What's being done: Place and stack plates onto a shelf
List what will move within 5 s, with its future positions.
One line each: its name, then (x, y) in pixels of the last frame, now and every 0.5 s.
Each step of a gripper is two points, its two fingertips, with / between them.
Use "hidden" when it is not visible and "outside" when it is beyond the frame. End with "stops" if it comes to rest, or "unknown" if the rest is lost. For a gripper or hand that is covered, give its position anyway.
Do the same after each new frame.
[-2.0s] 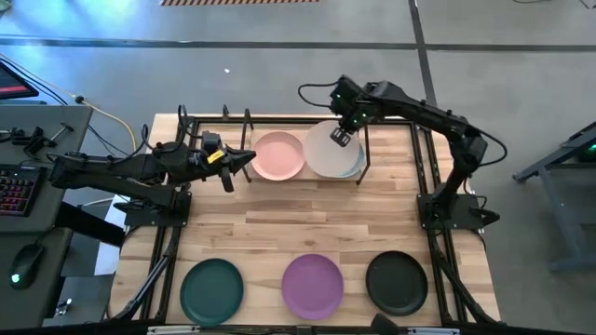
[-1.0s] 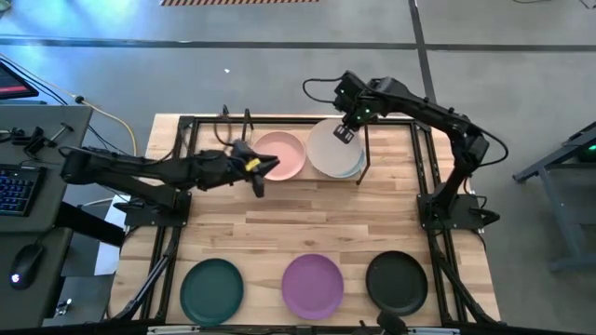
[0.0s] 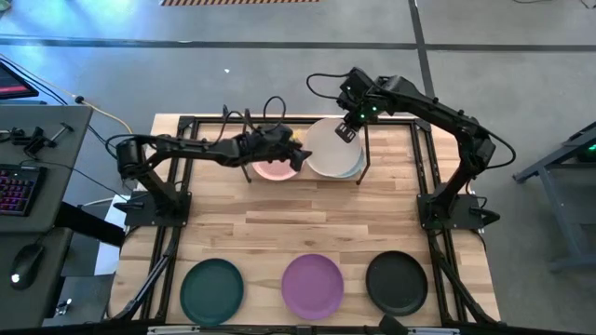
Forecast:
robot's left gripper: (303, 146)/(311, 153) (305, 146)/(306, 147) (305, 146)/(305, 146) (302, 146)/(302, 146) (312, 136)/(312, 136) (315, 138)/(315, 138) (317, 139)/(319, 140) (312, 122)/(318, 126) (302, 118)/(307, 126) (269, 151)/(270, 159) (255, 157)/(255, 165)
robot's right gripper: (346, 126)/(346, 126) (346, 128)/(346, 128) (345, 122)/(349, 119) (365, 108)/(374, 102) (385, 108)/(395, 102) (385, 111)/(394, 106) (385, 111)/(394, 106) (385, 112)/(394, 106) (375, 136)/(382, 130) (358, 158)/(359, 151) (351, 164)/(352, 156)

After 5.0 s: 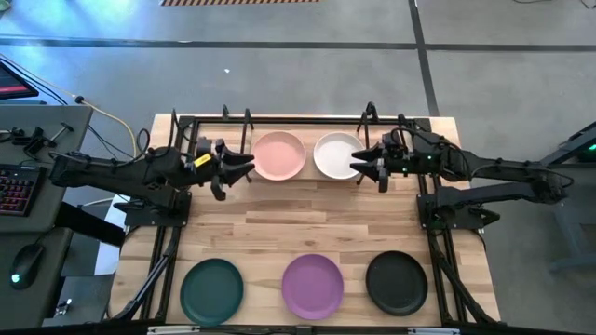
black plate: (397, 283) (397, 283) (397, 283) (397, 283) (397, 283) (390, 283) (373, 267) (340, 229) (307, 190) (286, 165) (281, 160)
robot's right gripper: (351, 164)/(352, 156) (349, 173)/(350, 166) (379, 240)/(382, 233) (395, 256)/(400, 243) (402, 263)/(407, 250) (401, 256)/(402, 255) (395, 261)/(395, 261) (369, 238)/(369, 238) (321, 184)/(321, 184) (309, 143)/(309, 143) (299, 144)/(299, 144)

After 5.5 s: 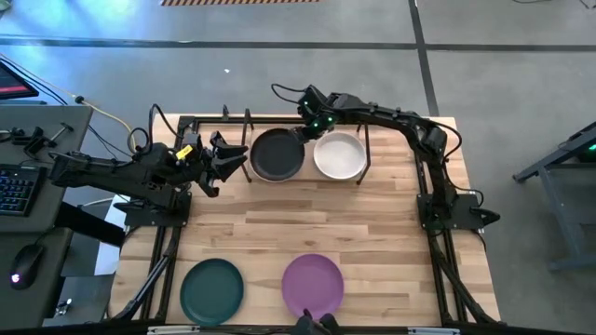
dark teal plate: (211, 291) (211, 291) (211, 291) (211, 291) (211, 291) (211, 291) (211, 291) (234, 284) (291, 194) (303, 162) (283, 152)
robot's left gripper: (248, 148)/(247, 156) (248, 148)/(247, 157) (249, 149)/(248, 158) (251, 152)/(251, 160) (259, 199)/(259, 206) (220, 260)/(220, 269) (221, 259)/(220, 267) (230, 252)/(230, 252) (274, 170)/(274, 170) (286, 139)/(286, 139) (264, 129)/(264, 129)
robot's right gripper: (296, 143)/(301, 141) (302, 145)/(309, 141) (316, 170)/(319, 163) (333, 171)/(335, 159) stops

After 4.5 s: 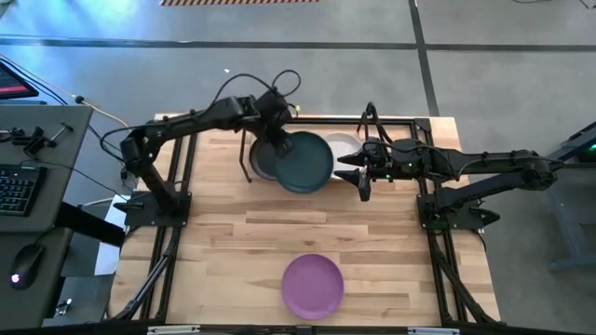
dark teal plate: (303, 162) (283, 152) (278, 154) stops
purple plate: (312, 287) (312, 287) (312, 287) (312, 287) (312, 287) (312, 287) (312, 287) (312, 287) (321, 279) (330, 272) (342, 254)
robot's left gripper: (286, 139)/(286, 139) (264, 129)/(264, 129) (261, 130)/(261, 131) (262, 119)/(267, 126) (282, 132)/(284, 140) (269, 153)/(269, 162) (269, 154)/(270, 164) (269, 156)/(270, 166) (269, 157)/(270, 166) (263, 150)/(264, 159) (251, 139)/(252, 148)
robot's right gripper: (335, 172)/(338, 161) (335, 172)/(338, 161) (335, 172)/(338, 161) (335, 172)/(338, 161) (333, 165)/(336, 153) (333, 167)/(336, 155) (339, 231)/(340, 223) (337, 274)/(343, 267) (333, 277)/(340, 270) (341, 268)/(341, 268) (366, 226)/(366, 226)

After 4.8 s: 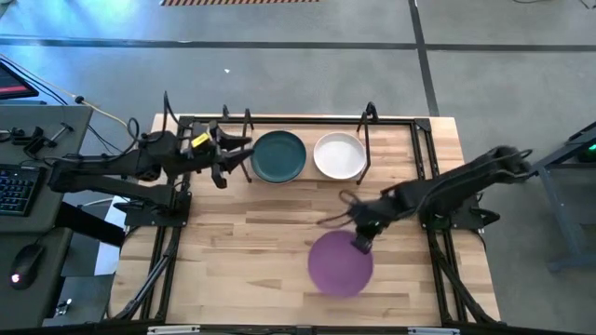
purple plate: (340, 263) (345, 239) (332, 218) (297, 174) (282, 160) (277, 156) stops
robot's left gripper: (252, 140)/(254, 150) (253, 141)/(255, 151) (253, 142)/(256, 152) (251, 134)/(252, 144) (250, 132)/(252, 143) (249, 132)/(252, 142) (250, 132)/(252, 143) (251, 136)/(254, 147) (253, 142)/(254, 153) (248, 142)/(250, 153) (233, 151)/(233, 157)
robot's right gripper: (355, 239)/(355, 239) (364, 217)/(364, 217) (347, 197)/(347, 197) (318, 157)/(318, 157) (299, 140)/(299, 140) (296, 140)/(297, 139) (307, 144)/(314, 138) (320, 150)/(324, 139) (336, 170)/(337, 160) (342, 167)/(343, 156) (342, 167)/(343, 156)

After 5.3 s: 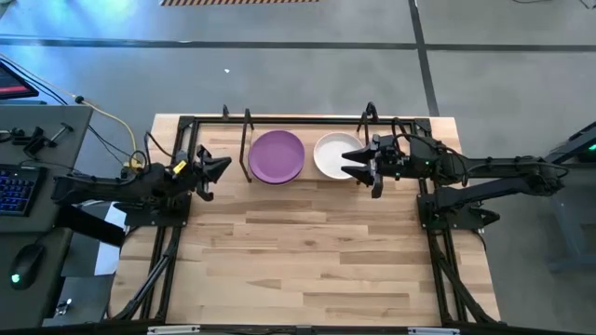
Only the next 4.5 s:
robot's left gripper: (232, 160)/(232, 160) (230, 168)/(230, 168) (236, 184)/(236, 184) stops
robot's right gripper: (342, 167)/(343, 157) (342, 167)/(343, 158) (356, 180)/(357, 170) (376, 185)/(376, 184) (379, 191)/(379, 191) (375, 195)/(375, 195) stops

